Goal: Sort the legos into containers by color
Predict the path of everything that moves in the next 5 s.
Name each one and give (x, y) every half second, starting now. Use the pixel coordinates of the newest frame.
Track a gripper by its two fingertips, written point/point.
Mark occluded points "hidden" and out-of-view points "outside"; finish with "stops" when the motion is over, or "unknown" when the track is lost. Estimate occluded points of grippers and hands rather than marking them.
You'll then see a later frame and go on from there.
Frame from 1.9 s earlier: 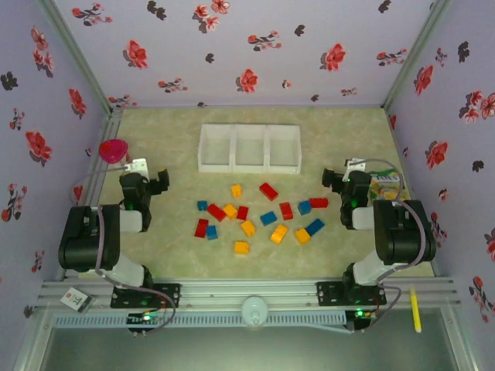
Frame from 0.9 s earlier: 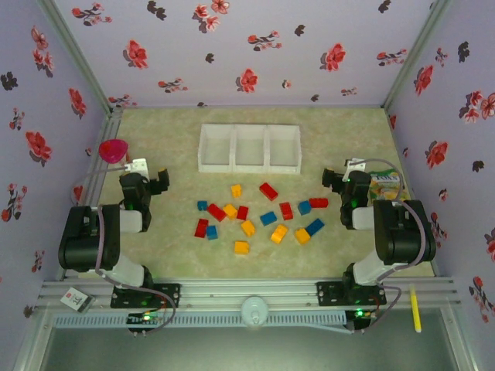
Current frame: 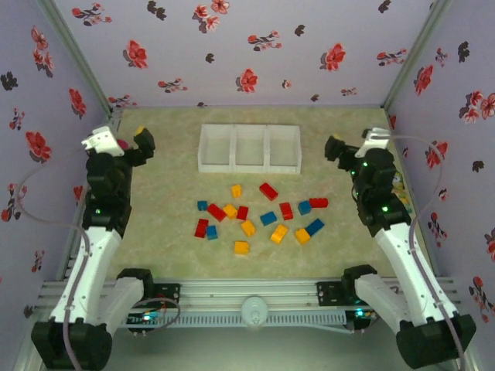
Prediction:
small yellow lego brick: (236, 190) (236, 190) (236, 190) hidden hidden hidden (284, 154) (283, 158) stops
robot's left gripper: (111, 138)/(141, 128) (166, 162)/(193, 156) (164, 162)/(192, 156) (163, 158)/(191, 153) (161, 158)/(190, 153) (161, 160)/(190, 155) (166, 170)/(194, 163) (172, 191)/(198, 184) (188, 199)/(208, 196) (194, 200)/(210, 198) (197, 203)/(210, 202)
robot's right gripper: (336, 136)/(367, 143) (253, 181)/(275, 177) (226, 187)/(246, 182) (229, 193)/(244, 189) (234, 189)/(241, 187) (263, 154)/(270, 153) (281, 137)/(293, 136) (283, 144)/(300, 143) (286, 154)/(302, 155) (288, 161)/(304, 162) (289, 160)/(306, 161)

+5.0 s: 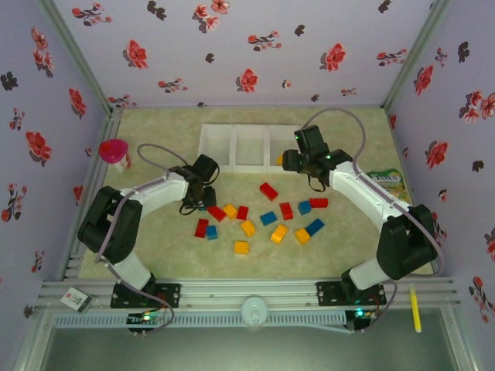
small blue lego brick: (202, 206) (202, 204) (203, 202) hidden hidden (210, 157) hidden hidden hidden hidden hidden
robot's left gripper: (197, 203)/(210, 202) (199, 203)/(207, 202) (202, 186)/(209, 185) (213, 148)/(221, 148) (207, 138)/(218, 138) (208, 133)/(226, 134) (201, 149)/(220, 151) (196, 152)/(216, 154) (195, 153)/(215, 155) (192, 153)/(213, 155) (186, 163)/(208, 163)
robot's right gripper: (289, 160)/(306, 161) (290, 161)/(306, 161) (288, 164)/(304, 164) (282, 175)/(299, 174) (276, 189)/(293, 186) (292, 197)/(310, 196) (300, 204)/(316, 204) (299, 205)/(312, 206) (300, 206)/(308, 206) (279, 178)/(287, 178) (233, 149)/(240, 148)

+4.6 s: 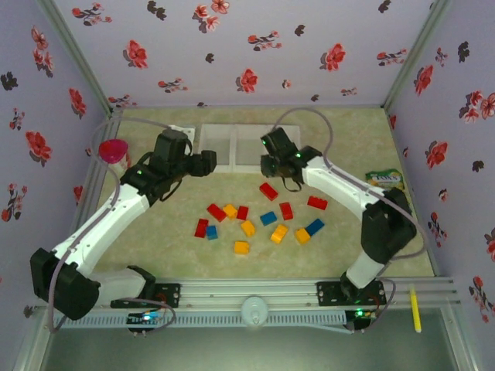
long red lego brick: (216, 212) (216, 212) (216, 212) (216, 212) (216, 212) (217, 212) (218, 213) (218, 213) (220, 207) (225, 190) (230, 173)
robot's left gripper: (191, 154)/(212, 155) (185, 165)/(207, 165) (184, 175)/(205, 173) (191, 184)/(212, 182) (193, 209)/(213, 204) (201, 210)/(219, 204) (209, 207)/(223, 202) (210, 206)/(224, 202) (210, 208)/(223, 206) (214, 206)/(221, 205) (220, 178)/(227, 178)
robot's right gripper: (268, 166)/(275, 166) (228, 147)/(235, 146) (213, 138)/(225, 136) (236, 153)/(250, 151) (261, 169)/(276, 167) (269, 177)/(284, 175) (271, 179)/(287, 178) (273, 178)/(289, 177) (275, 180)/(291, 179) stops

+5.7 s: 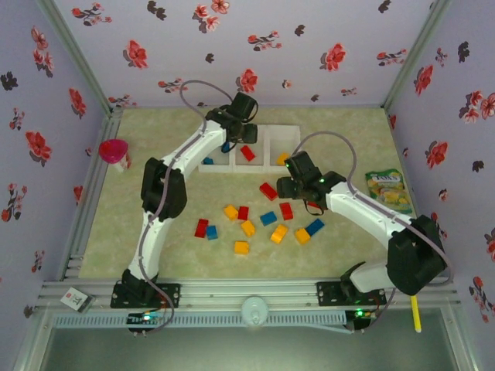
long red lego brick: (247, 153) (254, 145) (254, 145) (254, 145) (254, 145) hidden hidden hidden (254, 145) stops
long red lego brick: (268, 191) (268, 191) (268, 191) hidden hidden hidden (254, 154) (254, 157) hidden hidden (254, 157)
blue lego brick: (211, 232) (211, 232) (211, 232) (211, 232) (211, 232) (211, 232) (211, 232) (211, 232) (212, 231) (216, 228) (220, 225)
robot's left gripper: (237, 135)/(251, 136) (222, 140)/(238, 140) (201, 163)/(220, 165) (203, 161)/(221, 163) (203, 161)/(222, 163) (202, 168)/(221, 170) (189, 193)/(208, 192) (177, 234)/(195, 231) (187, 235)/(205, 233) (195, 227)/(212, 226) (197, 228)/(207, 227)
robot's right gripper: (283, 187)/(300, 186) (274, 197)/(289, 194) (263, 193)/(276, 189) (263, 190)/(269, 188) (254, 161)/(261, 160) (248, 143)/(255, 142) (244, 141)/(258, 139) (248, 149)/(263, 146) (254, 157)/(270, 154) (258, 158)/(274, 155) (261, 157)/(277, 154)

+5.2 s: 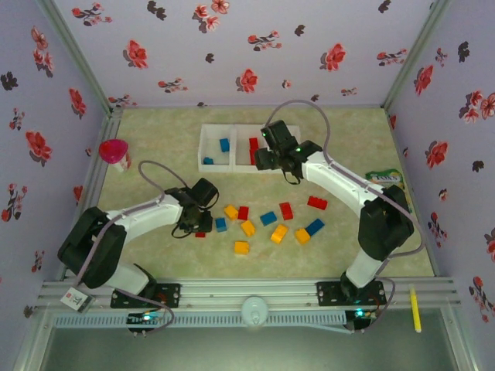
long red lego brick: (201, 229) (198, 199) hidden hidden (243, 149) stops
robot's left gripper: (198, 227)/(206, 227) (194, 197)/(202, 197) (225, 141)/(232, 141) (237, 134)/(248, 135) (225, 140)/(241, 142) (211, 157)/(228, 160) (211, 155)/(228, 157) (210, 155)/(228, 158) (209, 156)/(227, 159) (208, 158)/(226, 161) (207, 159)/(225, 161)
robot's right gripper: (261, 158)/(277, 155) (267, 164)/(284, 161) (279, 177)/(295, 175) (286, 191)/(303, 190) (286, 201)/(301, 200) (283, 204)/(296, 203) (280, 206)/(293, 205) (274, 210)/(293, 209) (272, 223)/(291, 225) (274, 228)/(286, 230) (280, 211)/(289, 212)

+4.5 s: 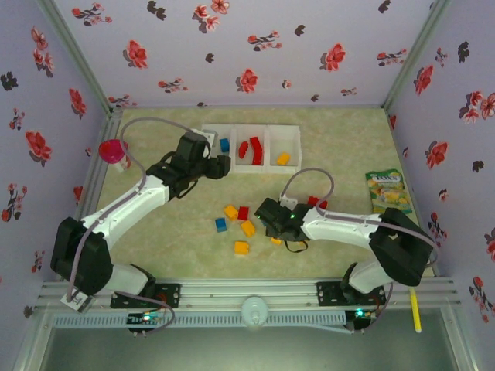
long yellow lego brick: (278, 235) hidden hidden (281, 148) hidden (286, 147) stops
yellow lego brick: (231, 212) (231, 212) (231, 212) (231, 212) (231, 212) (231, 212) (234, 213) (231, 211) (232, 202) (230, 201) (227, 201)
robot's left gripper: (208, 158)/(226, 160) (207, 159)/(225, 161) (209, 163)/(227, 164) (215, 181)/(232, 182) (213, 206)/(231, 207) (221, 213)/(237, 213) (228, 207)/(241, 206) (228, 203)/(236, 204) (223, 193)/(238, 195) (223, 195)/(236, 197) (226, 196)/(233, 197)
robot's right gripper: (274, 228)/(287, 230) (280, 213)/(288, 213) (284, 155)/(292, 156) (277, 136)/(288, 136) (280, 143)/(296, 144) (284, 161)/(301, 161) (287, 162)/(304, 162) (288, 162)/(306, 162) (289, 163)/(307, 163) (291, 164)/(309, 164) (292, 165)/(310, 165)

